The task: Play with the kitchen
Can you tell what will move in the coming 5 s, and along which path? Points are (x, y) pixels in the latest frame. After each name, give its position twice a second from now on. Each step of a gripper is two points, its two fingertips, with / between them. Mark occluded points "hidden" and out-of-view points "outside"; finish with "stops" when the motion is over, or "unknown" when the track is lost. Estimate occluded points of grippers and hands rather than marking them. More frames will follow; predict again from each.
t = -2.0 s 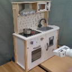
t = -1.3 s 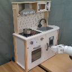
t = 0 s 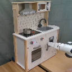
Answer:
gripper: (48, 43)/(51, 44) (47, 42)/(50, 44) (46, 41)/(49, 43) (45, 40)/(47, 43) (43, 39)/(45, 42) (42, 38)/(44, 42) (40, 38)/(42, 41) (41, 40)/(41, 40) stops

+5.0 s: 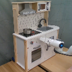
gripper: (41, 40)/(41, 40) (41, 40)/(41, 40) (41, 40)/(41, 40) (41, 40)/(41, 40) (42, 40)/(42, 40) (41, 40)/(43, 39) (40, 41)/(44, 39) (41, 41)/(45, 40) (42, 42)/(45, 41) (41, 43)/(45, 43) (41, 44)/(44, 45)

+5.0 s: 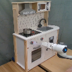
gripper: (41, 44)/(44, 45) (41, 43)/(44, 46) (41, 43)/(44, 46) (41, 43)/(43, 47) (41, 45)/(43, 49) (41, 45)/(42, 50) (41, 44)/(42, 50) (41, 43)/(41, 49) (40, 44)/(40, 49) (40, 47)/(40, 47) (41, 47)/(41, 47)

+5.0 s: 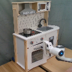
white oven door with window and grey handle: (37, 56) (38, 57) (38, 57) (39, 58) (39, 58) (39, 58) (40, 59) (39, 58) stops
gripper: (41, 47)/(41, 47) (42, 48)/(42, 48) (43, 48)/(43, 48) (43, 49)/(43, 49) (44, 49)/(44, 49) (44, 50)/(44, 50) (44, 51)/(44, 51) (45, 54)/(45, 54) (45, 51)/(45, 57) (44, 47)/(44, 53) (43, 43)/(43, 49)

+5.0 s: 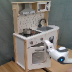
gripper: (43, 43)/(43, 49) (43, 38)/(44, 45) (44, 35)/(45, 41) (45, 32)/(46, 38) (45, 30)/(47, 35) (45, 29)/(48, 34) (44, 29)/(48, 34) (45, 29)/(49, 33) (45, 30)/(49, 34) (45, 31)/(49, 34) (45, 32)/(50, 35)

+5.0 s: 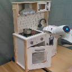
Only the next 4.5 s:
gripper: (45, 32)/(50, 35) (45, 34)/(51, 36) (46, 36)/(52, 38) (46, 38)/(52, 40) (46, 39)/(52, 40) (46, 39)/(52, 40) (44, 40)/(50, 40) (43, 41)/(49, 41) (43, 44)/(49, 43) (43, 46)/(48, 45)

